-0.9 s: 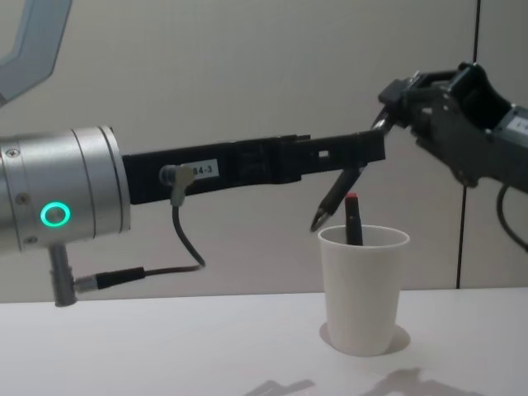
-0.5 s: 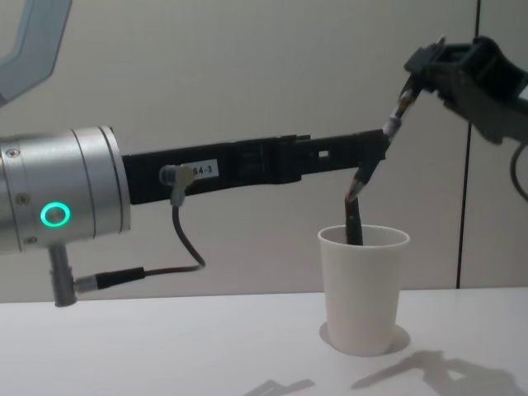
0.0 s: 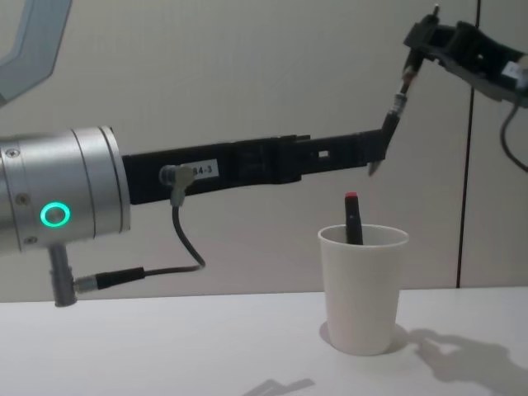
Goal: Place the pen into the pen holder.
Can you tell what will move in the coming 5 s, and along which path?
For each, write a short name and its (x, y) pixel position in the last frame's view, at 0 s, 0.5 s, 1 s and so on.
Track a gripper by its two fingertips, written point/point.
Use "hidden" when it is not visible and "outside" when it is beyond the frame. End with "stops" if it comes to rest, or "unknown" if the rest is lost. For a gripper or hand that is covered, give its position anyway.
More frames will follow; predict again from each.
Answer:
black ballpoint pen: (404, 90) (370, 116) (369, 156) (368, 218) (368, 267) (369, 272) stops
left gripper: (379, 145)/(304, 151) (379, 145)/(304, 151) (379, 145)/(304, 151) (379, 145)/(304, 151) (379, 145)/(304, 151) (378, 146)/(303, 151) (378, 146)/(303, 152) (372, 153)/(297, 156) (334, 184)/(259, 174) (295, 200)/(220, 181) (278, 202)/(202, 181)
right gripper: (412, 40)/(424, 33) (370, 68)/(380, 62) (364, 114)/(375, 109) (360, 148)/(378, 143) (353, 168)/(389, 160) (356, 171)/(408, 162) (381, 164)/(440, 159) (403, 161)/(467, 160) (425, 189)/(494, 183) (448, 212)/(522, 201) (453, 216)/(526, 205)

